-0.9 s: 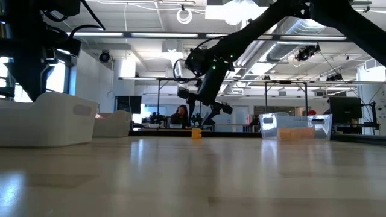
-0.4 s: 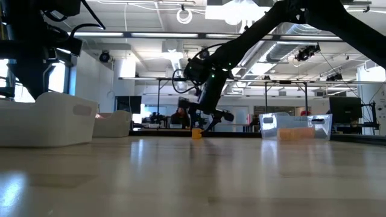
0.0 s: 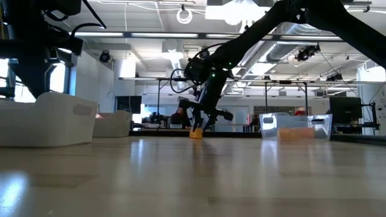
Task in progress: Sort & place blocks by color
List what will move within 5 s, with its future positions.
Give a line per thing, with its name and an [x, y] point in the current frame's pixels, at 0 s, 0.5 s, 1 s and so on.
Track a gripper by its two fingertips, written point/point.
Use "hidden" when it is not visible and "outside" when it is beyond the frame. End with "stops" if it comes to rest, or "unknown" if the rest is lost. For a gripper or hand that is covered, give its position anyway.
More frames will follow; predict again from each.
orange block: [195, 133] [198, 125] [218, 105] [247, 93] [273, 94] [286, 110] [288, 121] [288, 125] stops
robot's left gripper: [46, 99]/[43, 101] [48, 99]/[44, 101] [36, 101]/[29, 101] [56, 83]/[46, 76] [82, 38]/[74, 25] [93, 24]/[86, 11] [91, 34]/[83, 21] [89, 35]/[80, 22] [89, 34]/[80, 22] [88, 31]/[77, 18] [88, 34]/[73, 23]
robot's right gripper: [194, 132]/[198, 133] [196, 124]/[199, 125] [216, 106]/[220, 105] [245, 90]/[248, 88] [269, 89]/[272, 87] [283, 112]/[286, 110] [282, 116]/[287, 112] [274, 102]/[281, 97] [255, 80]/[261, 82] [263, 57]/[264, 64] [280, 43]/[274, 53]

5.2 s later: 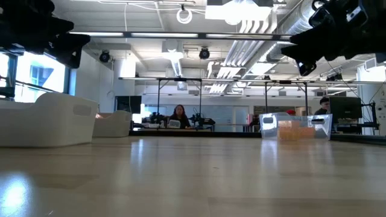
robot's left gripper: [88, 37]/[73, 26] [90, 37]/[76, 28] [95, 46]/[84, 41] [95, 41]/[84, 34] stops
robot's right gripper: [287, 40]/[280, 49] [300, 44]/[293, 52] [312, 50]/[304, 58] [311, 48]/[304, 56] [301, 53]/[296, 61] [294, 60]/[293, 68] stops

